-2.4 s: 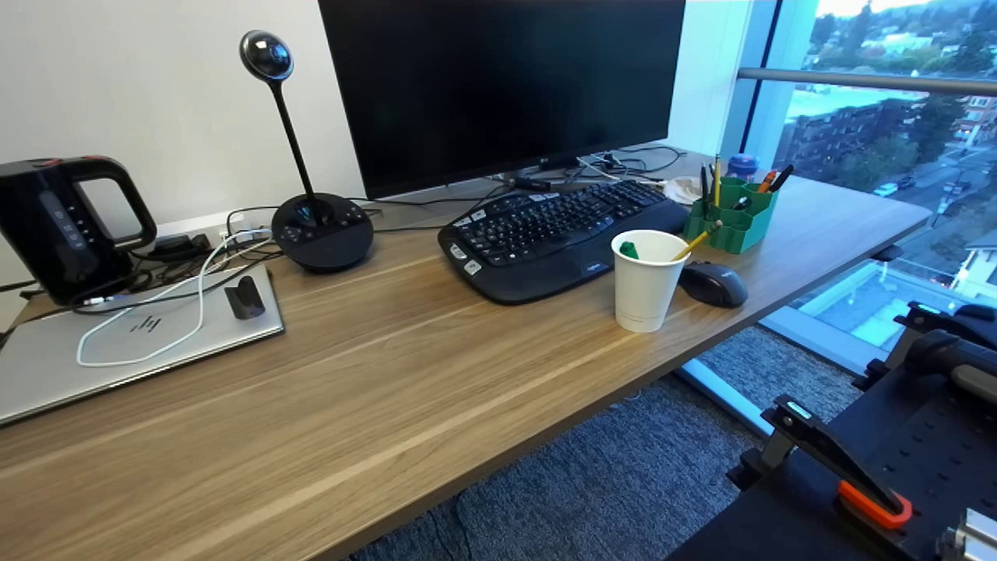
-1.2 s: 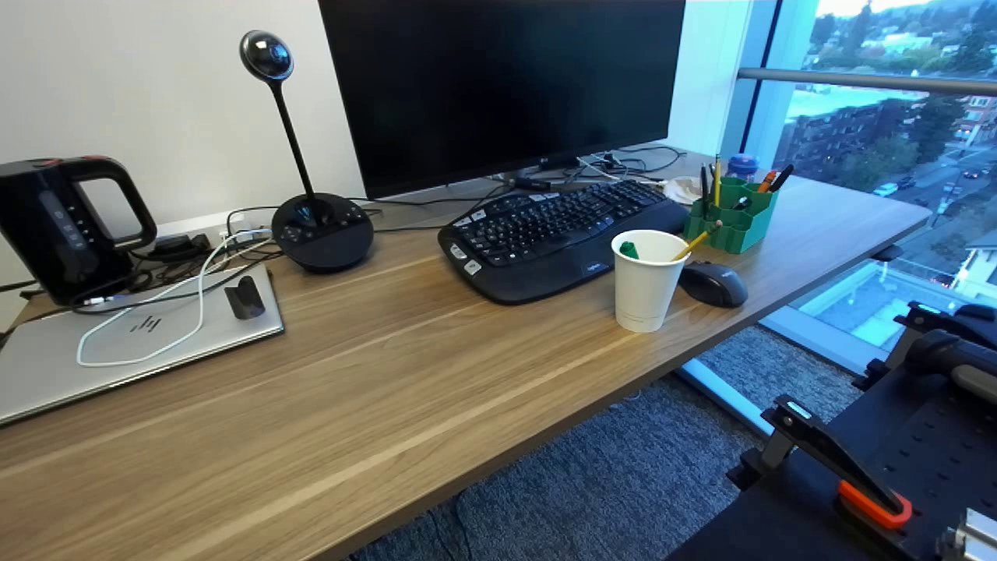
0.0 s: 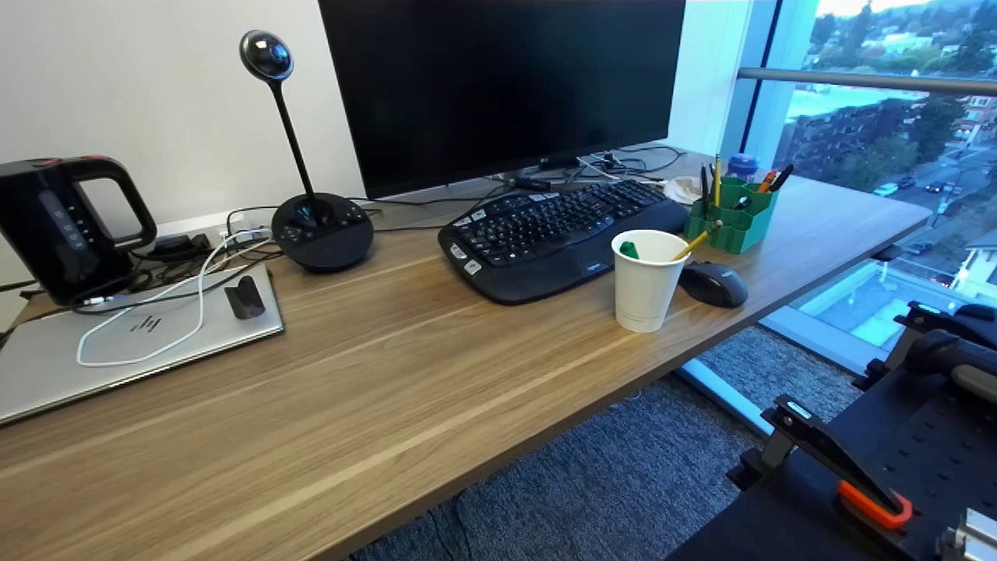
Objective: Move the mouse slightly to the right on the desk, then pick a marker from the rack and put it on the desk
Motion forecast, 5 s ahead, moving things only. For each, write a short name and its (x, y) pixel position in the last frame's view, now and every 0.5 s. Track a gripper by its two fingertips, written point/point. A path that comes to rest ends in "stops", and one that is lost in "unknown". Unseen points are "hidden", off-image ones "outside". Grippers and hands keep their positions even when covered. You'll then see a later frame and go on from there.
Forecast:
gripper: outside outside outside/(987, 124) outside/(980, 99) outside/(983, 109) (984, 121)/(953, 141) (939, 143)/(896, 170) (934, 160)/(881, 185) (929, 165)/(876, 189) (929, 165)/(877, 189) (924, 160)/(863, 182)

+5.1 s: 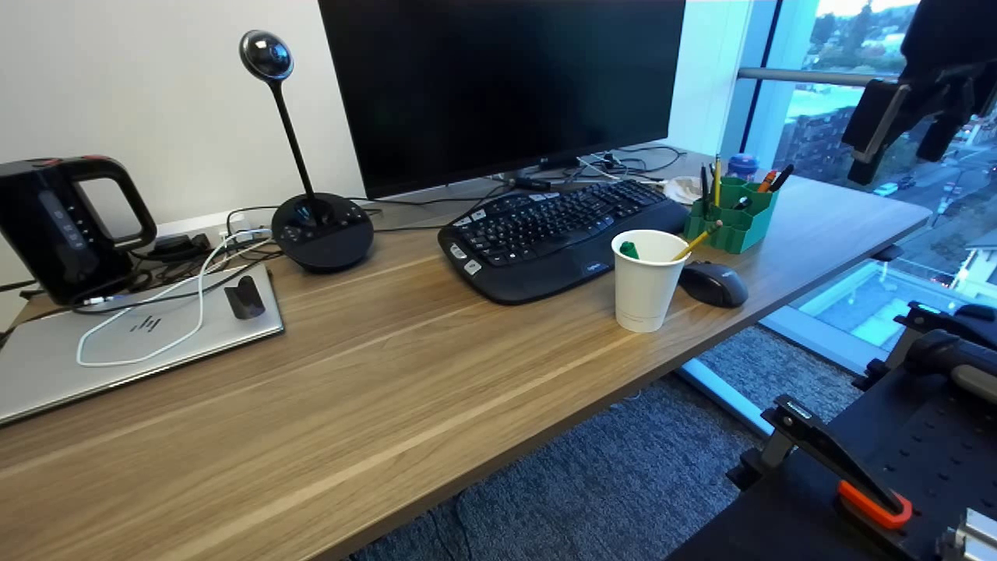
gripper: (923, 160)/(860, 181) (900, 180)/(831, 200) (858, 214)/(796, 234) (814, 224)/(754, 238) (799, 231)/(748, 246) (800, 231)/(751, 248) (801, 231)/(752, 248) (802, 245)/(751, 263) (782, 253)/(730, 270) (772, 255)/(719, 270) (764, 261)/(710, 274)

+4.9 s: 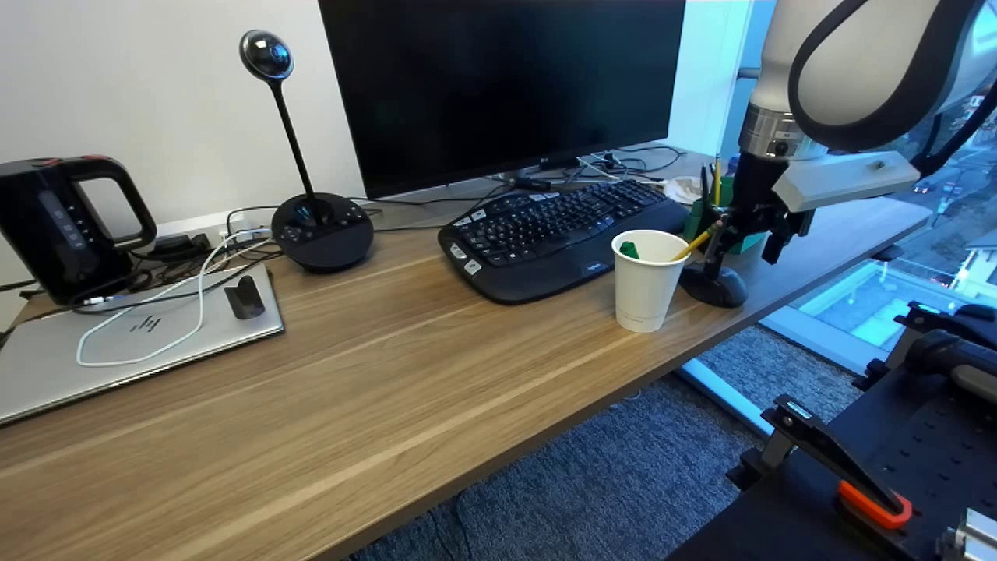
black computer mouse: (712, 284) (709, 282) (707, 282) (707, 282) (707, 282) (707, 282) (707, 282) (709, 281) (710, 280) (717, 279) (737, 276)
gripper: (765, 261)/(711, 274) (756, 261)/(702, 273) (746, 263)/(692, 274) (743, 261)/(689, 271) (739, 267)/(685, 277) (735, 275)/(682, 286) (734, 274)/(682, 285) (727, 277)/(685, 285) (727, 277)/(685, 285) (726, 277)/(684, 286) (760, 261)/(717, 273)

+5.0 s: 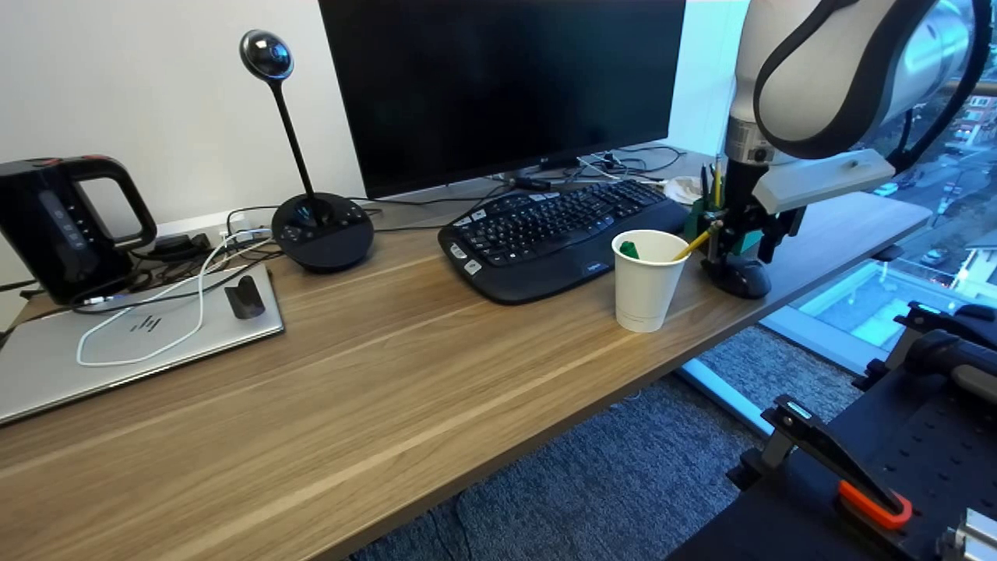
black computer mouse: (737, 276) (762, 270) stops
gripper: (760, 261)/(717, 273) (785, 244)/(742, 258) (787, 241)/(745, 255) (779, 234)/(737, 250) (774, 228)/(731, 243) (772, 225)/(727, 239) (763, 223)/(718, 236) (754, 217)/(707, 230) (751, 208)/(702, 221) (746, 198)/(695, 210) (759, 195)/(707, 207)

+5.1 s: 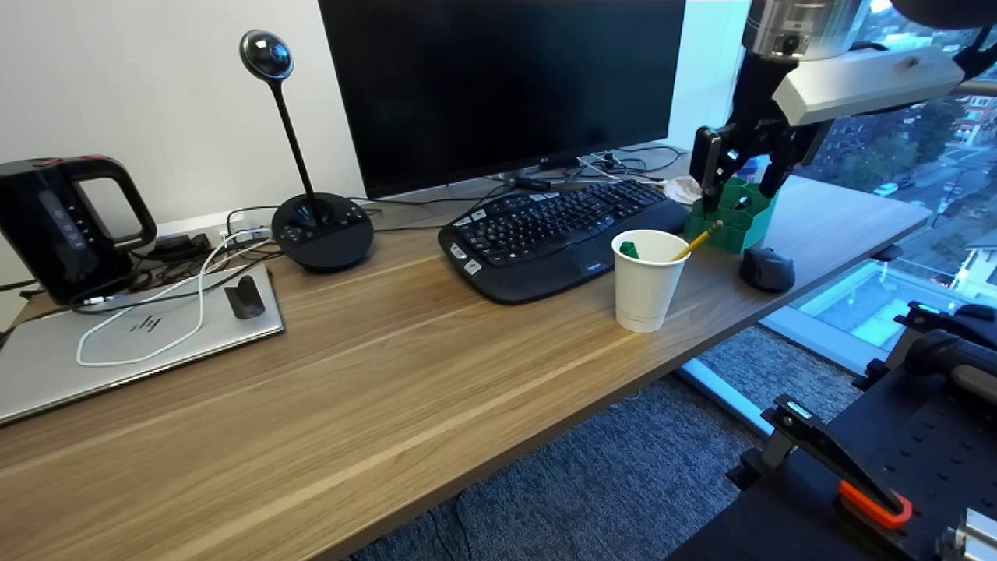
gripper: (762, 194)/(710, 206) (785, 176)/(733, 186) (807, 162)/(754, 170) (818, 156)/(765, 164) (826, 156)/(773, 164) (809, 161)/(758, 167) (837, 153)/(784, 159) (856, 143)/(802, 149) (845, 157)/(792, 163) (821, 165)/(772, 171) (810, 163)/(769, 168)

